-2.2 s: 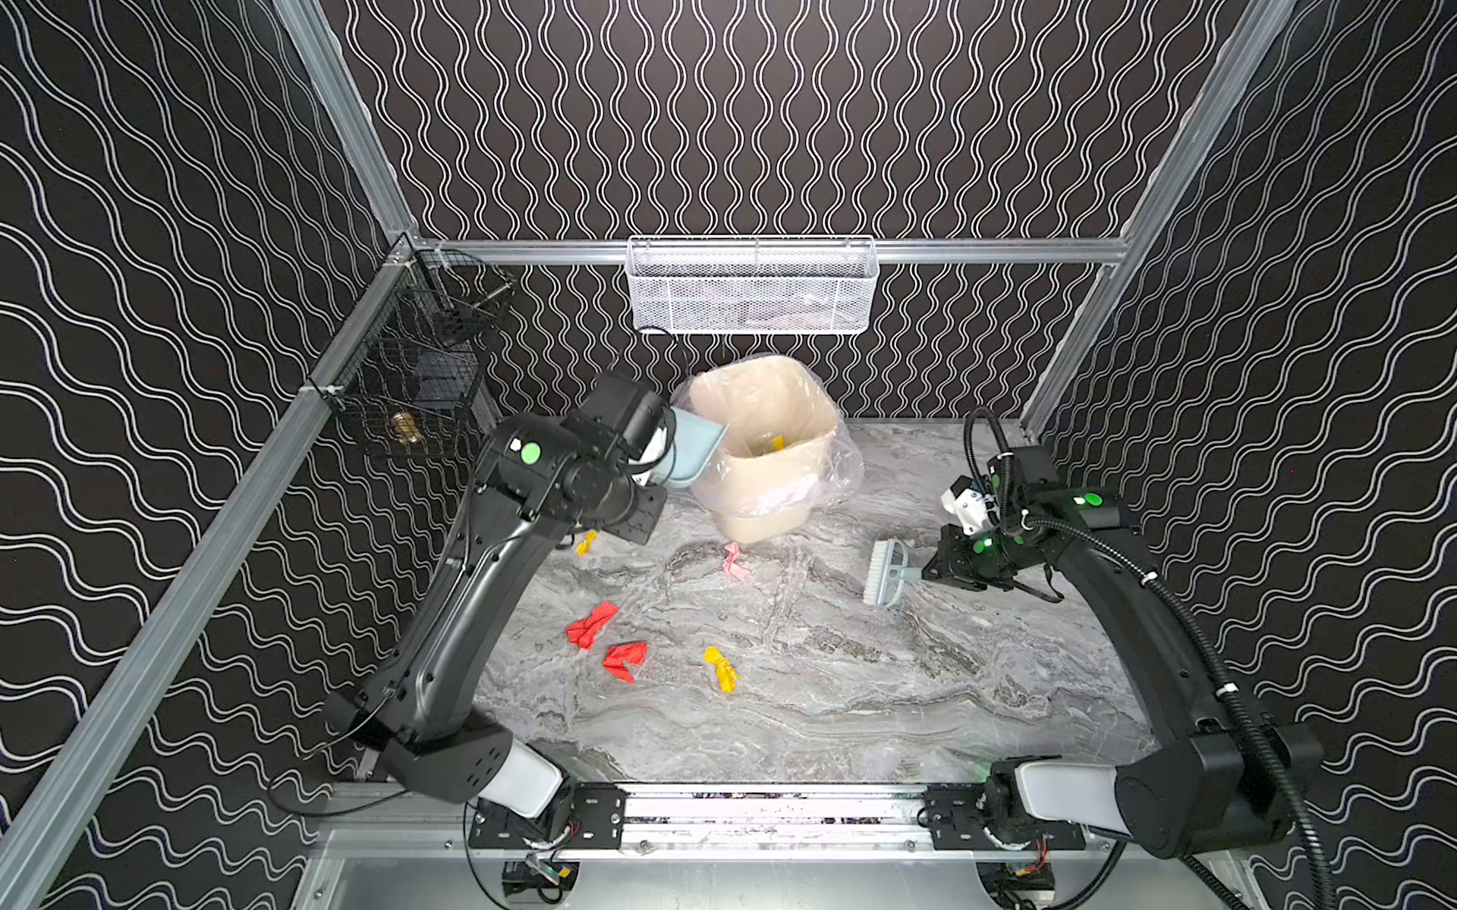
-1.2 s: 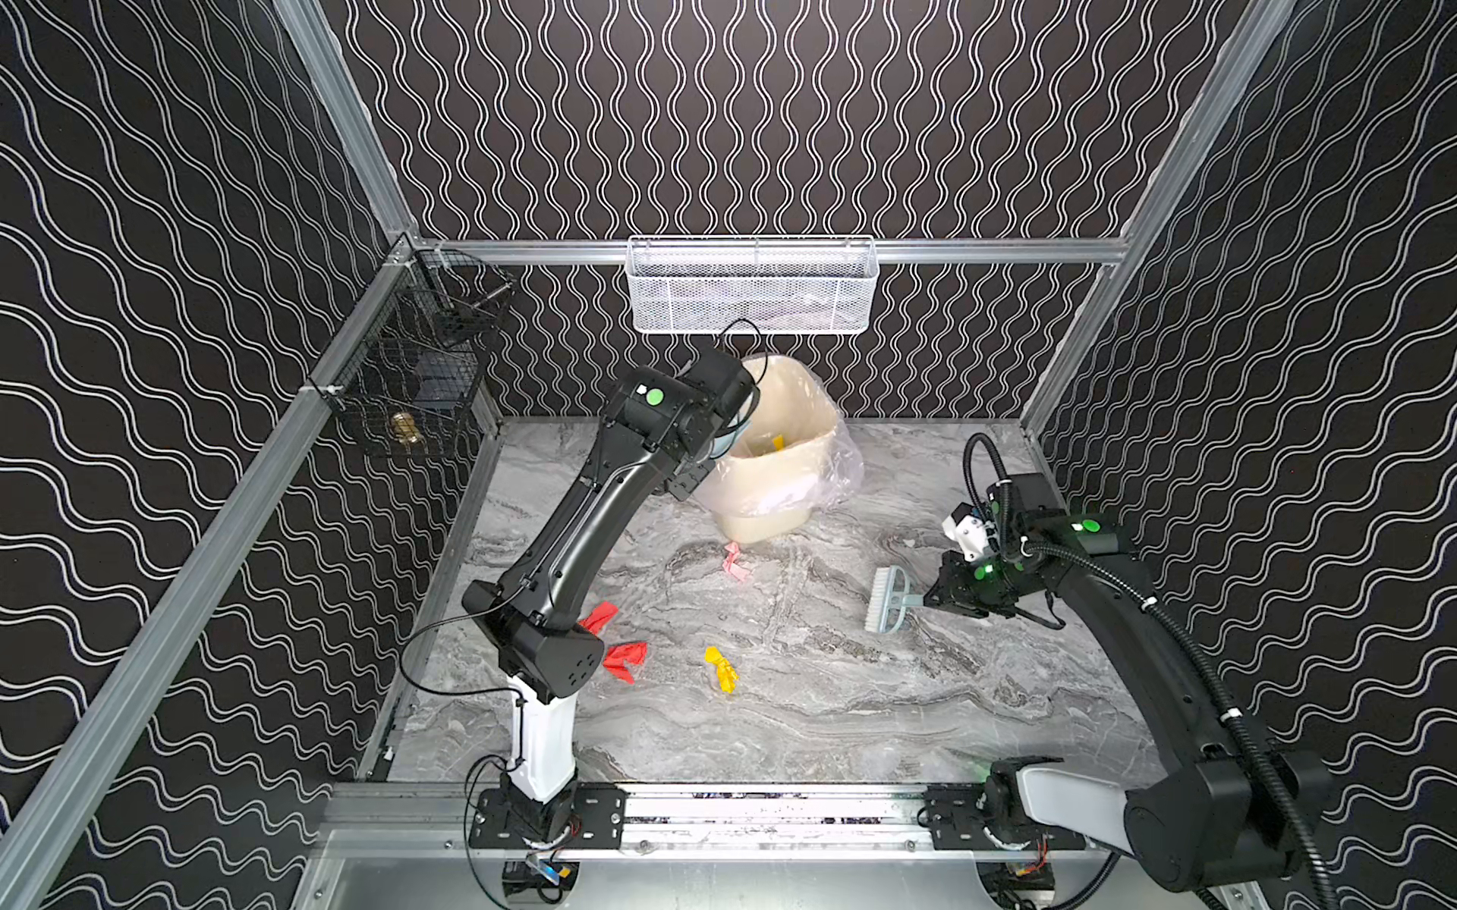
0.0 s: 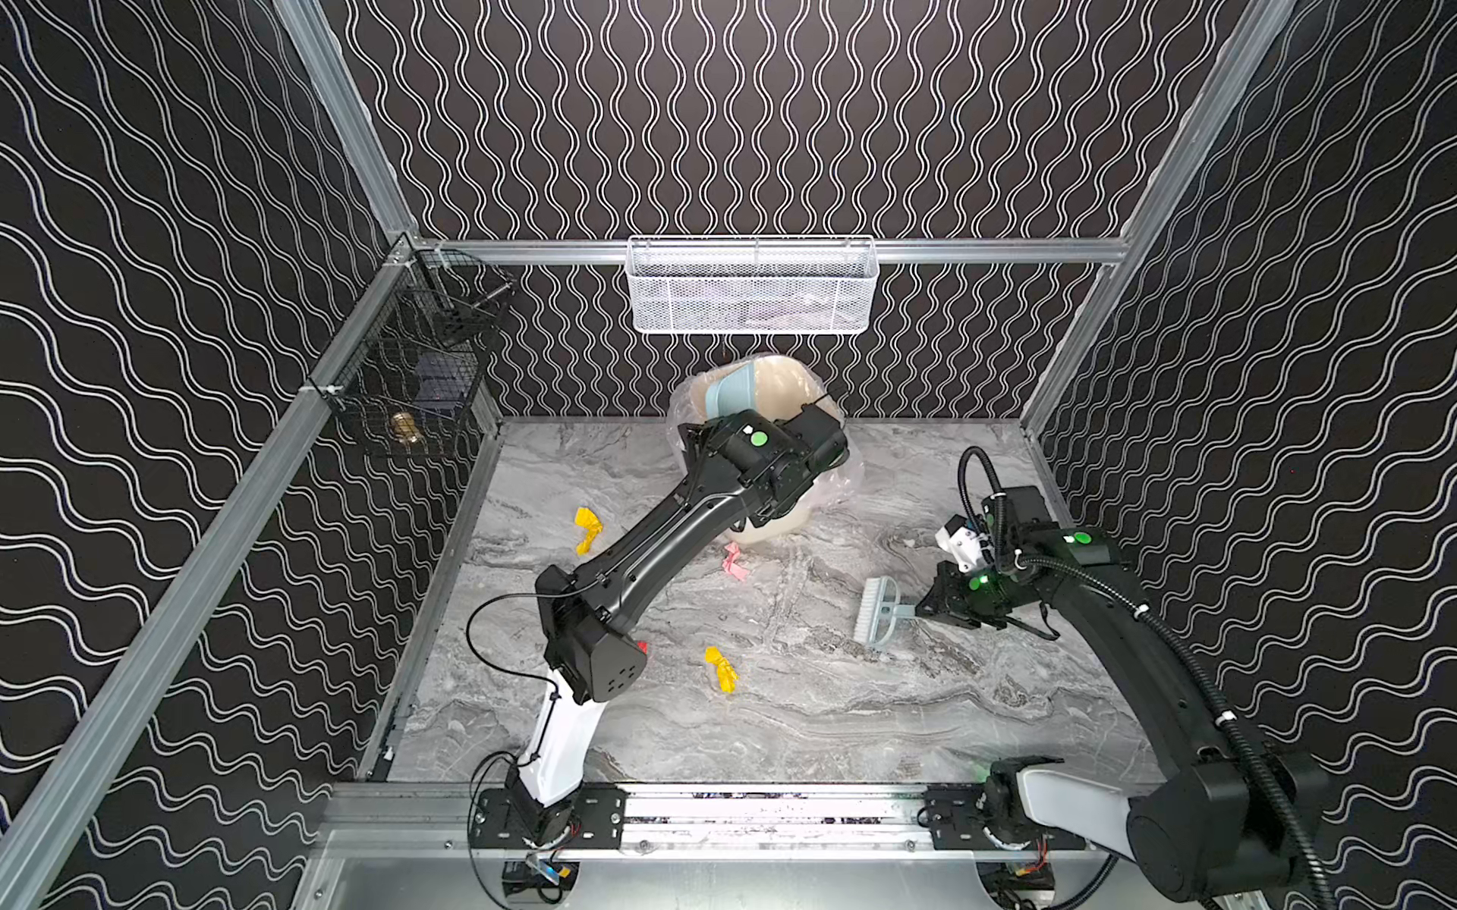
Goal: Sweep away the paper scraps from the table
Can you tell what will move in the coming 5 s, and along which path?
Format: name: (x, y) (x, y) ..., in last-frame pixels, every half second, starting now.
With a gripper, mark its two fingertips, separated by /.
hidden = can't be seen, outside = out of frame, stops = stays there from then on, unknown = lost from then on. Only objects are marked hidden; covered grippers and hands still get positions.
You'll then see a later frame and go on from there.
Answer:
light blue dustpan: (731, 400) (733, 379) (714, 452) (698, 512) (718, 557) (729, 591) (745, 625) (776, 656) (802, 680) stops
light blue hand brush: (886, 610) (845, 622) (745, 640) (719, 652) (766, 666) (789, 652) (817, 631) (858, 599) (880, 592) (869, 609) (840, 634)
yellow paper scrap: (719, 669) (719, 669) (719, 669) (722, 669) (756, 671) (783, 665) (808, 658) (828, 653) (838, 651) (839, 651) hidden
robot's left gripper: (683, 429)/(684, 442) (680, 426)/(686, 438) (654, 521)/(666, 530) (640, 587)/(653, 595) (655, 613)/(667, 621) (669, 648)/(681, 658) (684, 679)/(694, 690) (707, 706)/(716, 717) (732, 710)/(739, 723) stops
robot's right gripper: (918, 608)/(920, 608) (882, 616)/(884, 617) (783, 633)/(784, 633) (748, 640)/(750, 639) (799, 654)/(801, 654) (829, 634)/(831, 633) (853, 629)/(855, 629) (883, 586)/(885, 586) (905, 583)/(908, 583) (881, 602)/(884, 602) (847, 623)/(849, 622)

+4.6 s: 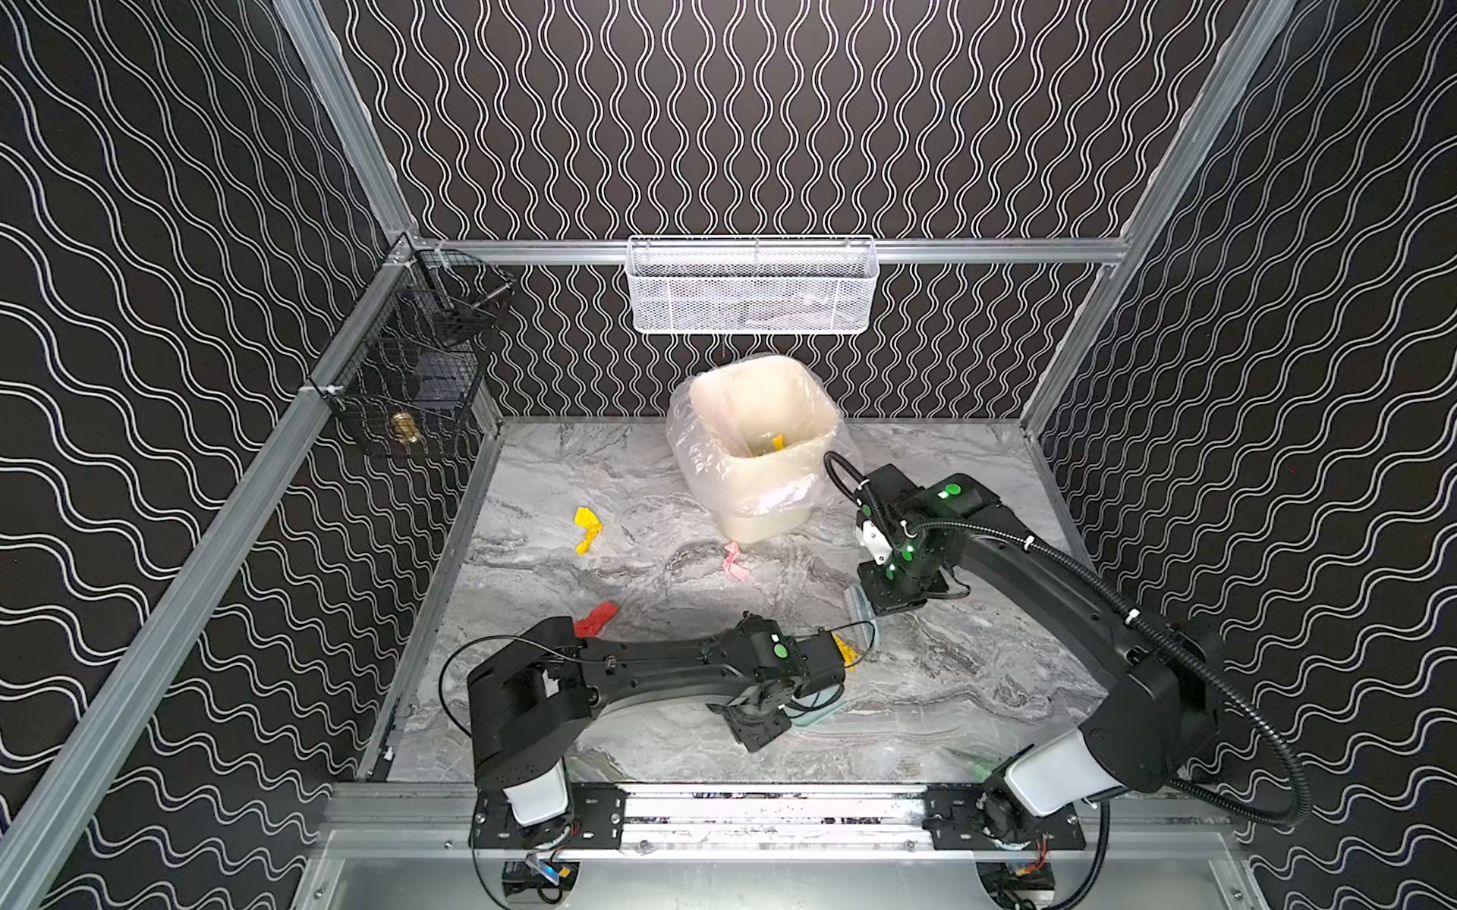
light blue dustpan: (808, 687) (808, 687) (795, 668) (780, 623) (749, 550) (707, 467) (706, 428) (716, 409) (725, 394) stops
light blue hand brush: (865, 614) (831, 642) (849, 619) (869, 594) (875, 583) (877, 584) (875, 595) (872, 603) (871, 609) (870, 612) (859, 612)
yellow paper scrap: (840, 651) hidden hidden hidden (746, 531) (700, 458) (699, 428) (713, 419) hidden hidden hidden
robot's left gripper: (739, 715)/(746, 727) (737, 714)/(745, 726) (737, 709)/(744, 721) (729, 673)/(738, 685) (689, 610)/(702, 620) (635, 521)/(649, 529) (643, 464)/(656, 472) (651, 450)/(661, 461) (668, 437)/(674, 450) (683, 431)/(686, 445) (687, 428)/(688, 442)
robot's right gripper: (878, 605)/(881, 604) (833, 629)/(835, 628) (862, 614)/(865, 613) (903, 591)/(906, 592) (911, 580)/(913, 580) (914, 584)/(916, 585) (912, 597)/(914, 598) (911, 605)/(913, 605) stops

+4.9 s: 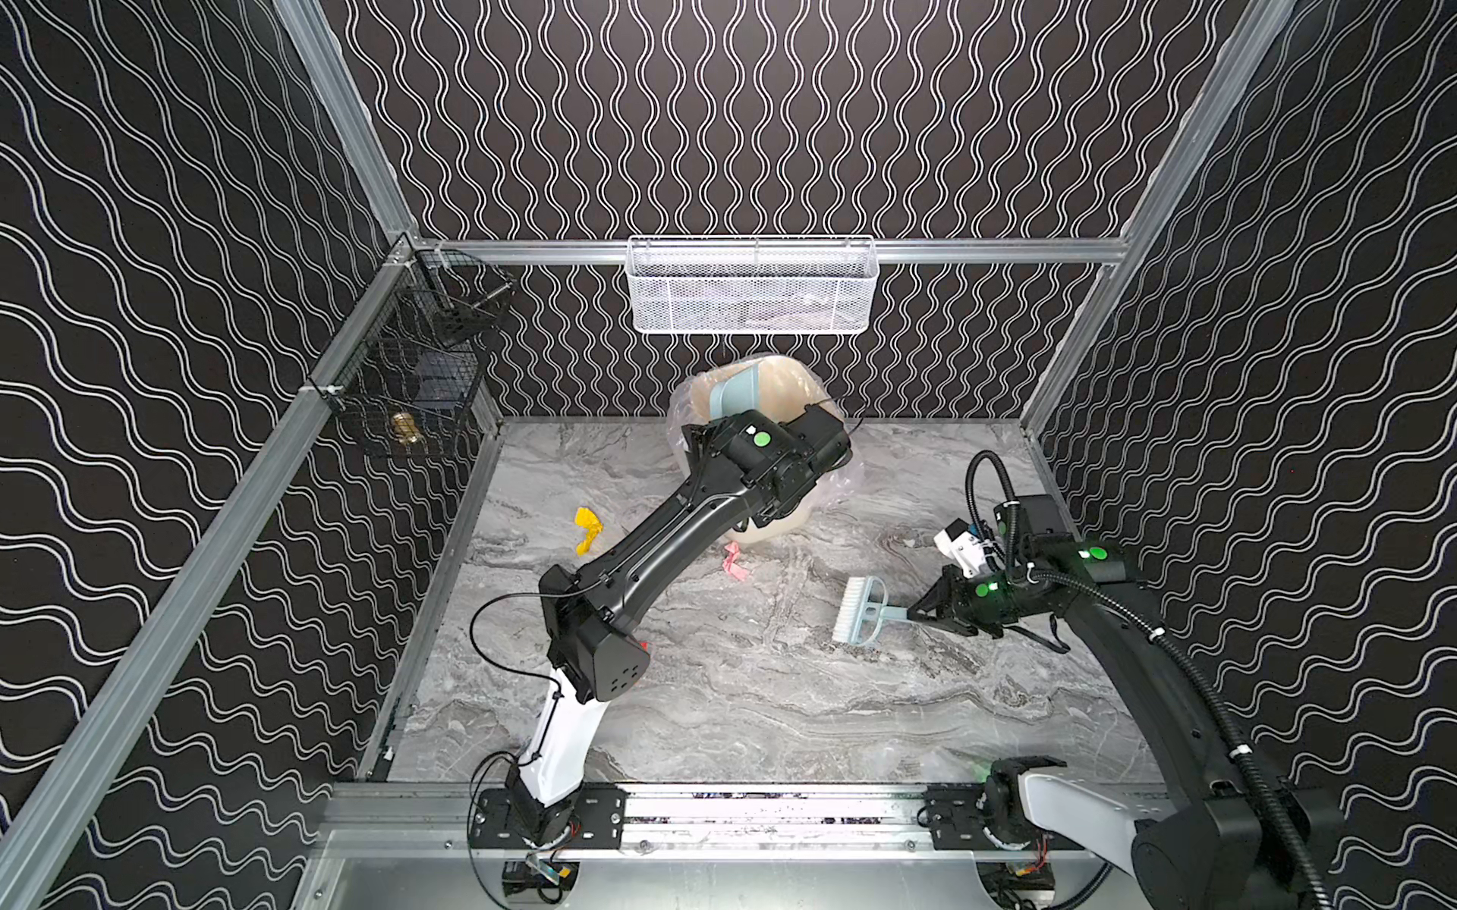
light blue dustpan: (735, 403) (720, 388) (710, 419) (719, 463) (726, 484) (740, 506) (767, 548) (792, 602) (817, 643) stops
light blue hand brush: (870, 612) (817, 610) (755, 595) (730, 576) (751, 583) (777, 581) (814, 588) (874, 569) (913, 564) (911, 571) (896, 579)
pink paper scrap: (733, 560) (733, 560) (733, 560) (736, 561) (754, 570) (778, 579) (816, 598) (855, 616) stops
robot's left gripper: (687, 430)/(688, 443) (667, 436)/(674, 448) (650, 485)/(663, 495) (659, 526)/(672, 535) (660, 543)/(673, 551) (668, 554)/(681, 563) (697, 600)/(708, 611) (730, 655)/(740, 666) (755, 674)/(763, 686) stops
robot's right gripper: (910, 611)/(912, 612) (864, 605)/(865, 605) (788, 598)/(789, 599) (760, 570)/(761, 571) (798, 599)/(799, 600) (814, 594)/(816, 595) (851, 585)/(853, 586) (909, 580)/(911, 581) (944, 557)/(946, 557) (924, 564)/(927, 563) (911, 570)/(913, 570)

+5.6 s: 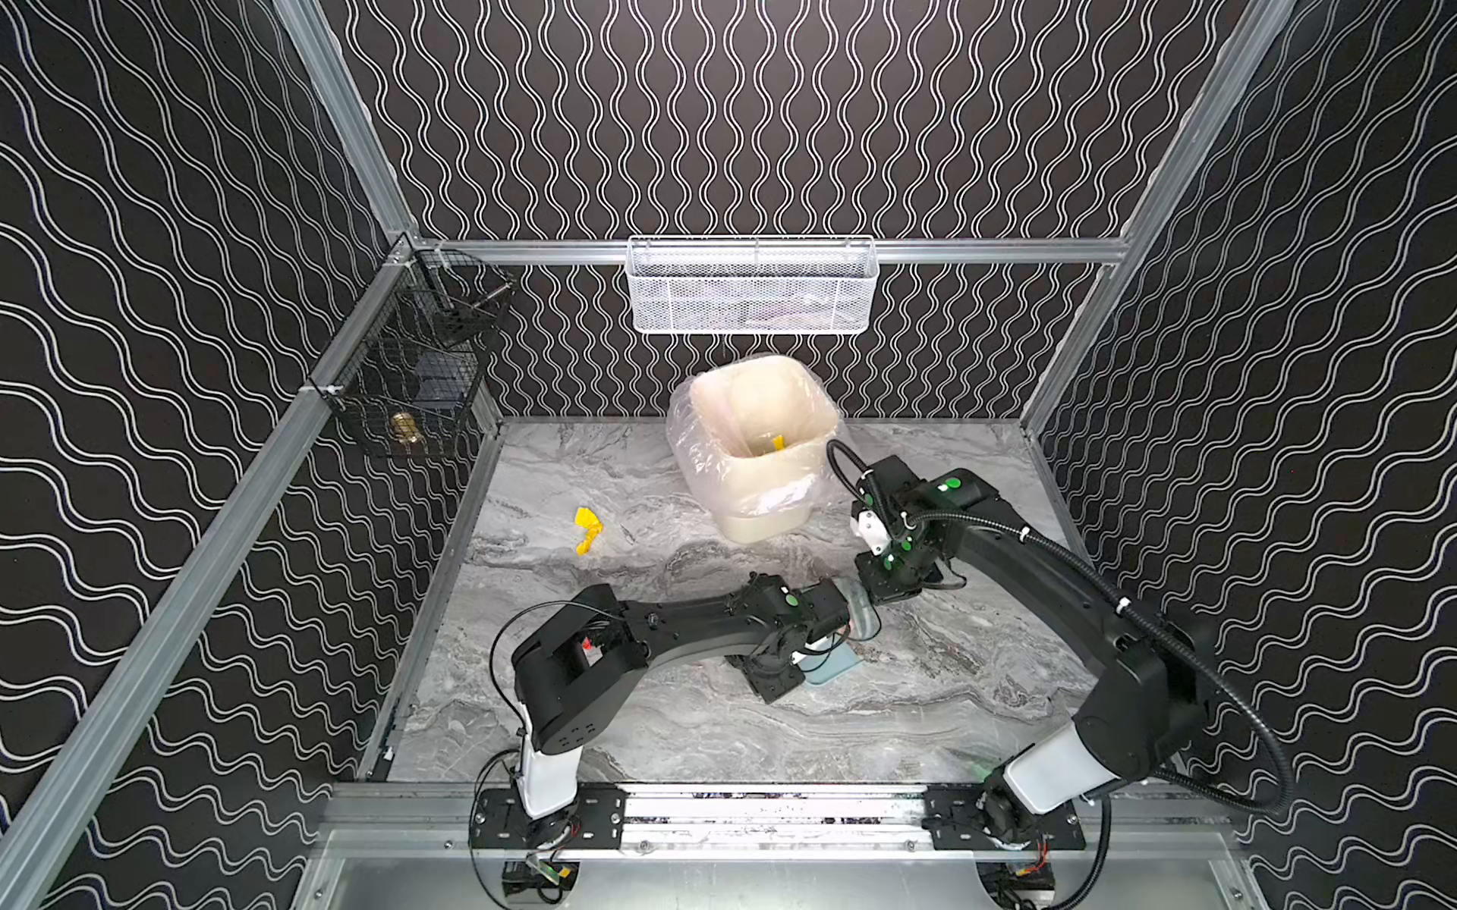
light blue dustpan: (817, 646) (817, 646) (801, 623) (763, 559) (708, 470) (704, 418) (721, 416) (728, 399) (731, 386) (721, 391) (704, 404)
light blue hand brush: (863, 601) (856, 605) (890, 576) (891, 573) (893, 572) (895, 579) (895, 595) (891, 607) (877, 619) (822, 629) (751, 640)
pink paper scrap: (822, 644) (811, 657) (797, 635) (755, 579) (698, 479) (696, 431) (718, 434) hidden hidden hidden hidden
robot's left gripper: (757, 672)/(764, 684) (757, 673)/(764, 684) (743, 657)/(751, 668) (700, 604)/(711, 615) (648, 519)/(661, 526) (647, 460)/(659, 467) (654, 446)/(665, 456) (676, 422)/(682, 435) (684, 404)/(684, 417) (679, 405)/(684, 418) (664, 476)/(675, 486)
robot's right gripper: (872, 593)/(874, 592) (869, 600)/(871, 600) (915, 576)/(918, 576) (918, 572)/(920, 573) (923, 570)/(926, 571) (925, 579)/(927, 579) (925, 594)/(927, 594) (923, 610)/(925, 611) (920, 614)/(922, 615) (897, 617)/(899, 617) (788, 632)/(789, 631)

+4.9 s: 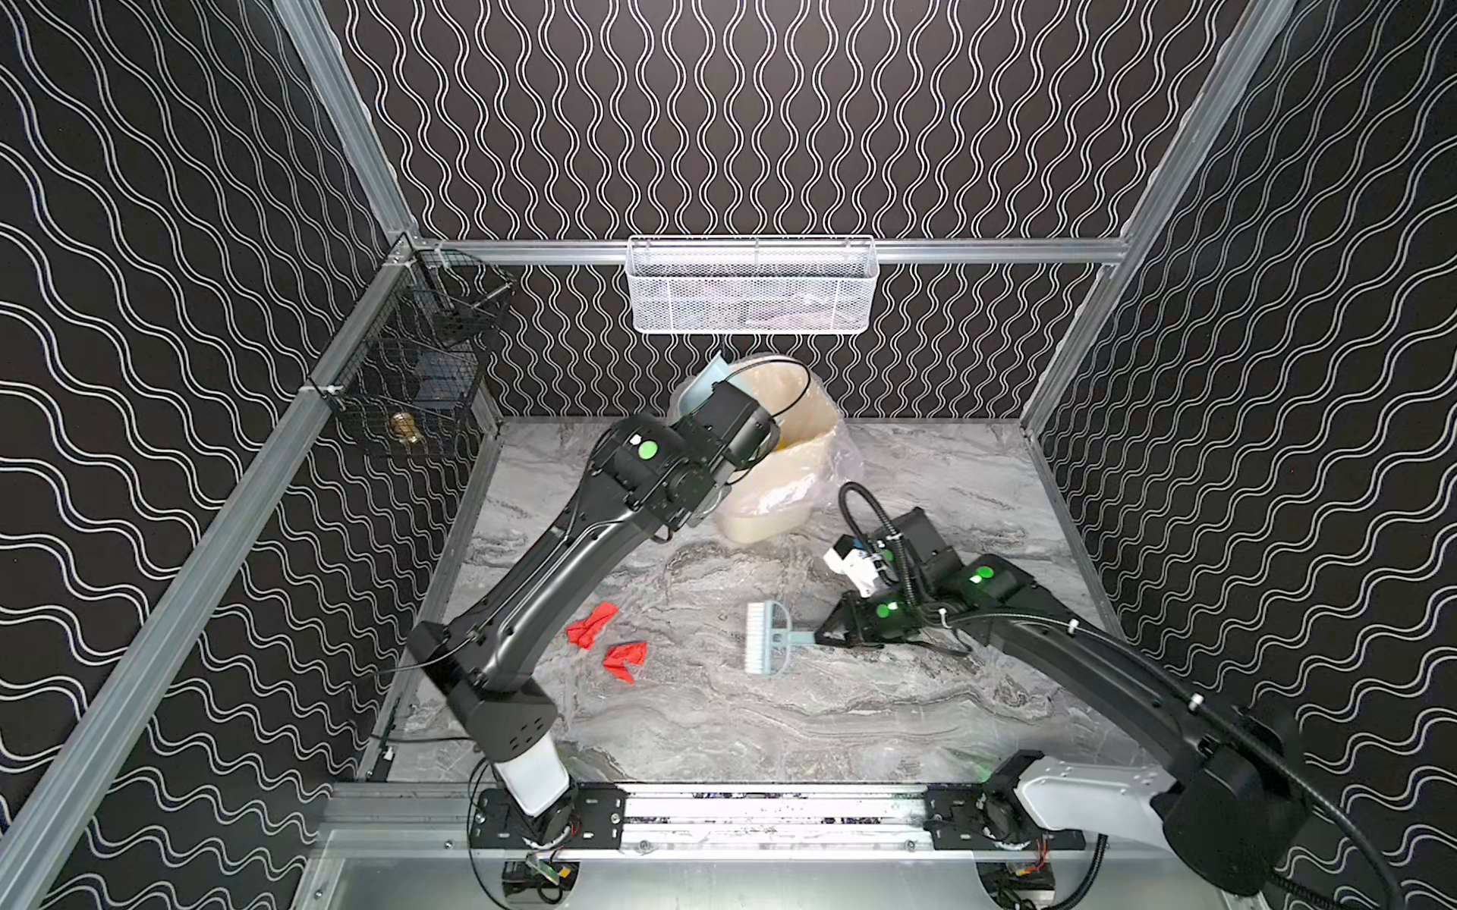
light blue dustpan: (713, 396) (672, 435) (647, 454) (657, 465) (685, 494) (724, 547) (761, 615) (790, 657) (807, 665) stops
light blue hand brush: (779, 637) (662, 650) (642, 655) (693, 638) (733, 608) (785, 612) (838, 602) (887, 573) (906, 566) (891, 573) (866, 583)
folded red paper scrap: (624, 660) (625, 659) (639, 652) (694, 627) (746, 613) (793, 620) (834, 628) (851, 621) (851, 615) (838, 624) (816, 639)
robot's left gripper: (669, 465)/(680, 475) (609, 499)/(623, 506) (600, 520)/(613, 527) (605, 531)/(619, 537) (620, 550)/(633, 557) (666, 603)/(678, 612) (701, 664)/(711, 675) (728, 691)/(736, 703) (747, 696)/(754, 708) (751, 688)/(758, 699) (750, 684)/(757, 695)
robot's right gripper: (813, 633)/(815, 633) (699, 638)/(701, 637) (668, 642)/(670, 641) (747, 628)/(749, 629) (778, 602)/(780, 602) (818, 599)/(819, 599) (876, 598)/(878, 599) (915, 564)/(918, 565) (933, 563)/(936, 562) (904, 566)/(906, 565) (853, 600)/(856, 599)

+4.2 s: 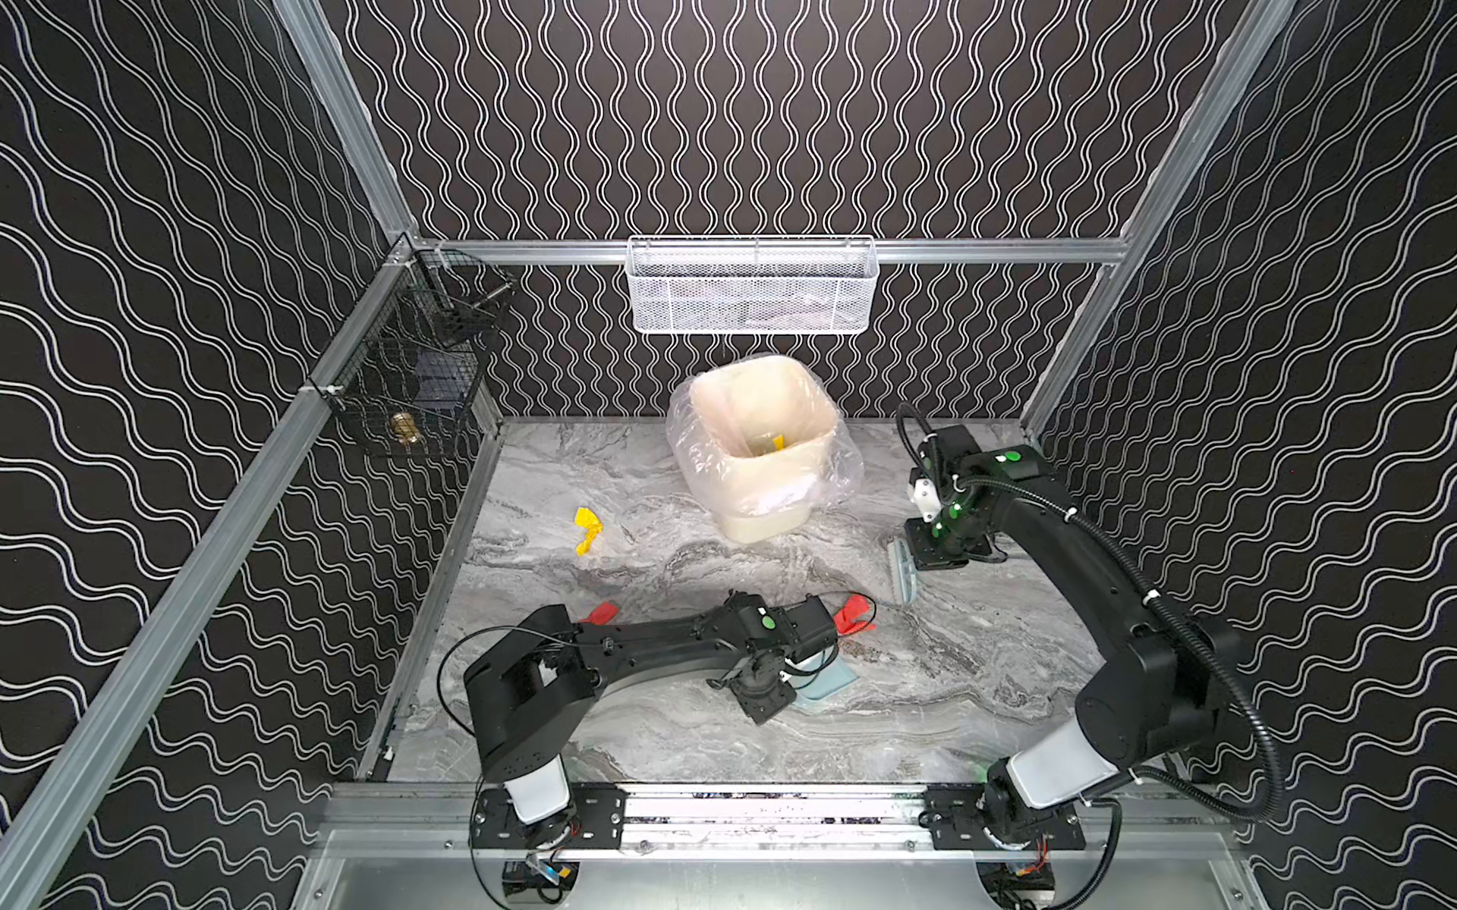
light blue dustpan: (811, 664) (806, 659) (802, 654) (790, 631) (767, 582) (703, 485) (699, 430) (713, 412) (724, 397) (724, 391) (704, 401)
light blue hand brush: (906, 566) (881, 577) (855, 587) (849, 583) (872, 557) (874, 553) (877, 555) (874, 569) (872, 581) (872, 586) (818, 597)
folded red paper scrap: (851, 614) (830, 630) (808, 646) (784, 632) (758, 573) (694, 494) (688, 439) (708, 416) (742, 409) hidden hidden
robot's left gripper: (752, 691)/(759, 702) (751, 686)/(759, 697) (748, 685)/(755, 695) (733, 671)/(741, 682) (702, 634)/(712, 645) (644, 548)/(657, 556) (642, 483)/(655, 490) (649, 449)/(660, 458) (668, 434)/(674, 446) stops
robot's right gripper: (923, 561)/(925, 560) (889, 575)/(891, 574) (841, 610)/(843, 609) (883, 572)/(886, 571) (905, 556)/(907, 556) (911, 554)/(914, 554) (916, 558)/(918, 558) (914, 573)/(916, 573) (912, 587)/(914, 588) (913, 591)/(915, 592) (896, 601)/(898, 601)

